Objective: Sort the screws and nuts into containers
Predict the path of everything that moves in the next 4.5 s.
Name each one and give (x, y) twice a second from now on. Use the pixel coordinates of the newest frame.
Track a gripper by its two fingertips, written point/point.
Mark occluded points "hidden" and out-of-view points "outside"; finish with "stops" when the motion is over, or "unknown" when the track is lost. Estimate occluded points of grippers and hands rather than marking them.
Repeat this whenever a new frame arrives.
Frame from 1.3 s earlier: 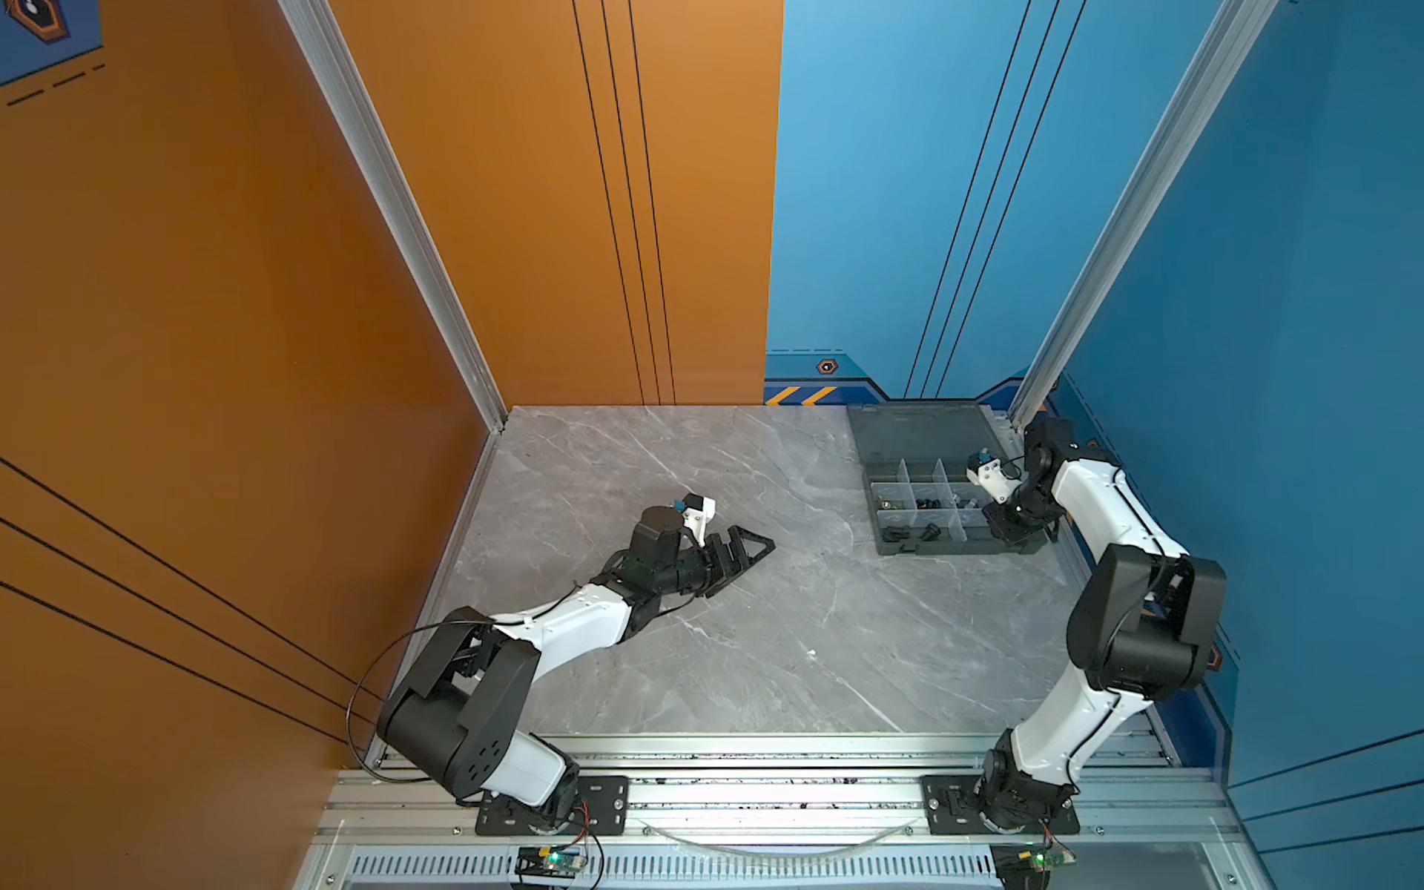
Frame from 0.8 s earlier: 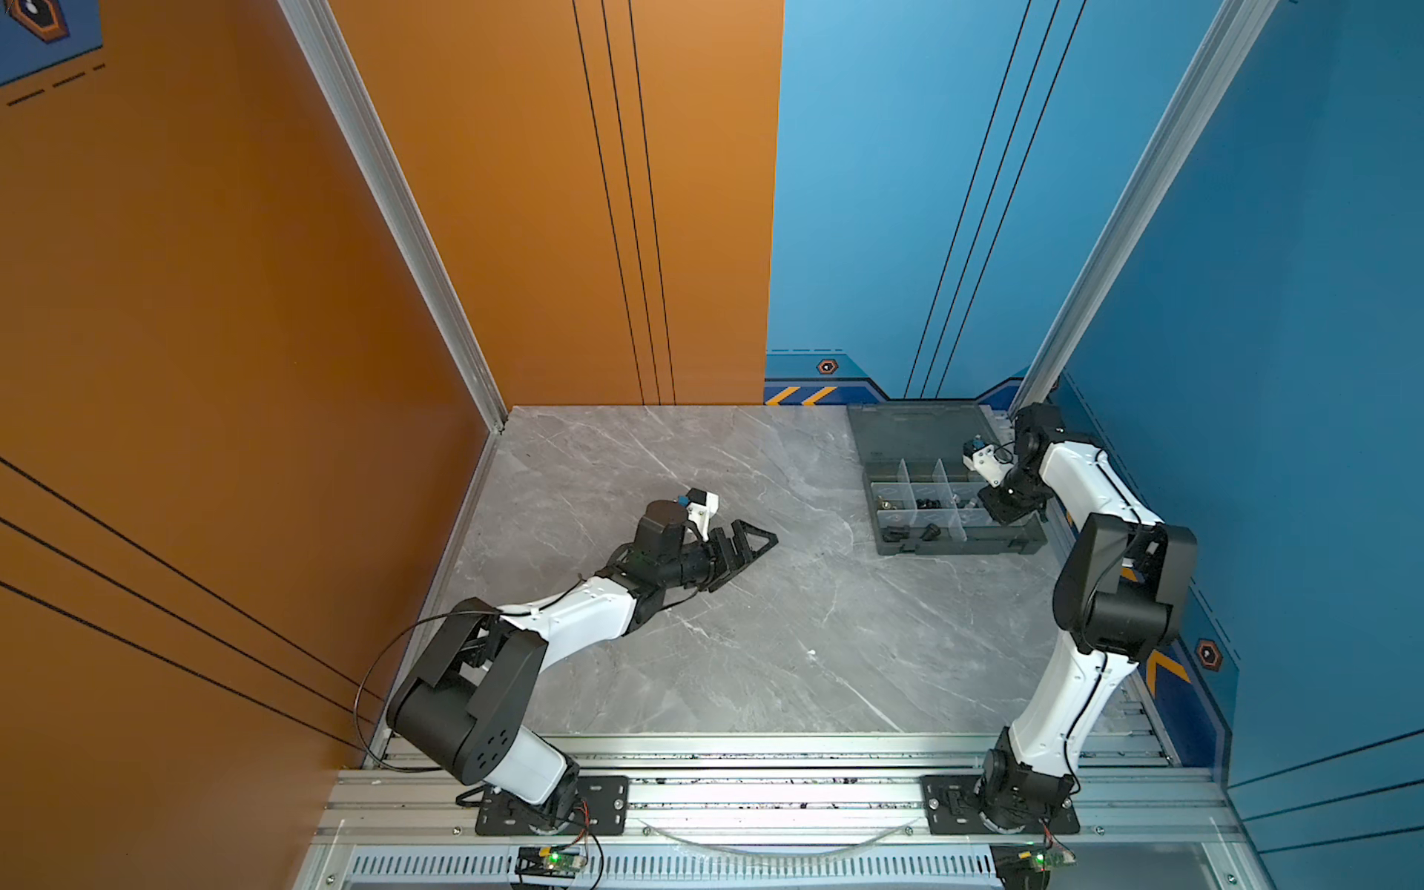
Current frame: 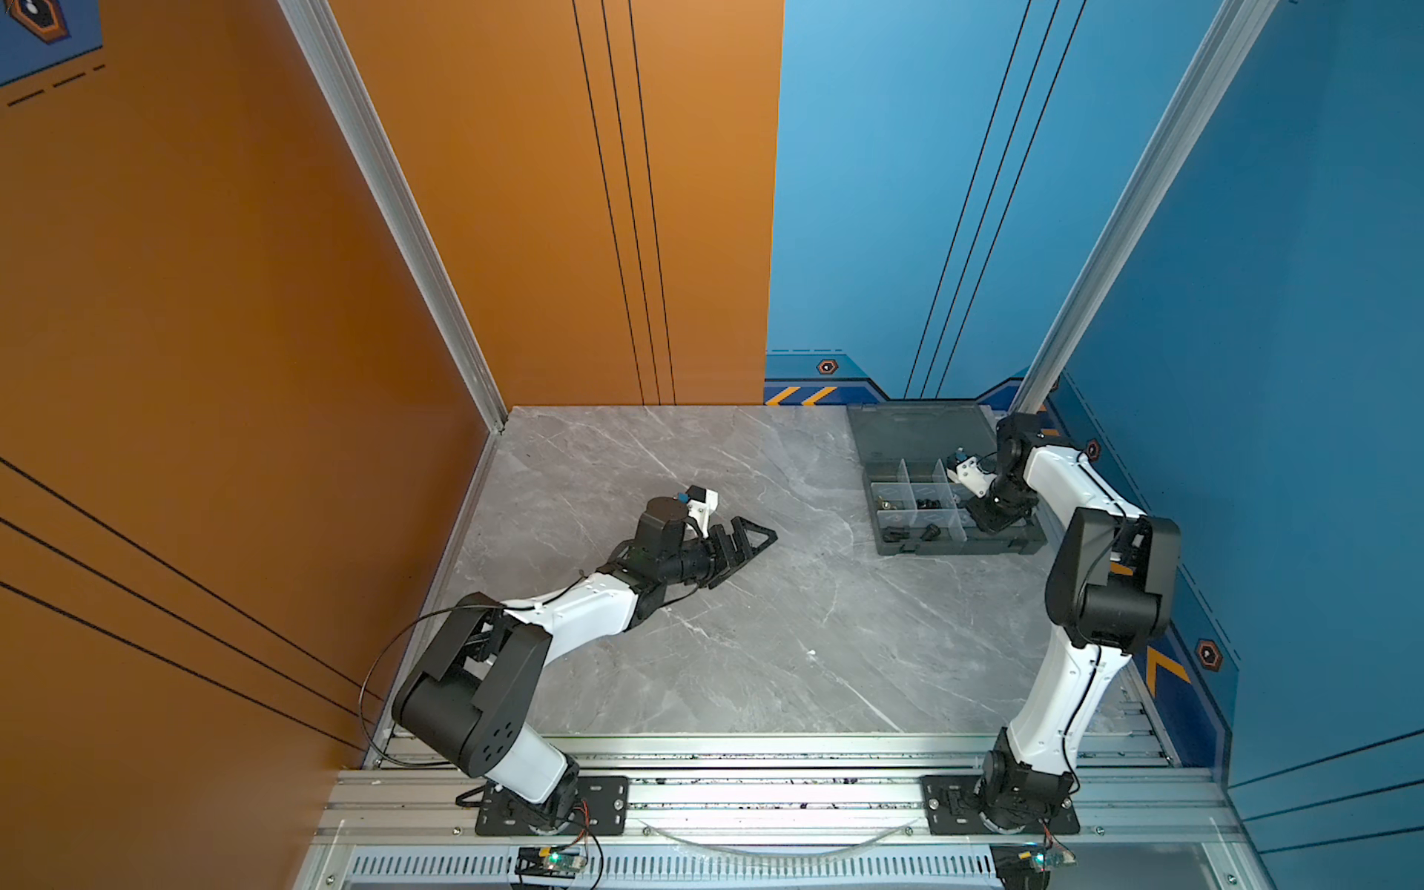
robot's left gripper: (747, 558)/(775, 536) (746, 557)/(774, 535) (726, 553)/(763, 536) (653, 536)/(704, 531) (592, 541)/(651, 539) (549, 549)/(607, 543) stops
robot's right gripper: (982, 527)/(986, 524) (974, 532)/(984, 525) (971, 524)/(990, 514) (946, 522)/(971, 517) (923, 551)/(950, 549) (919, 530)/(948, 528) (914, 527)/(944, 525) (914, 533)/(948, 531) (914, 536)/(966, 536) (915, 536)/(967, 536)

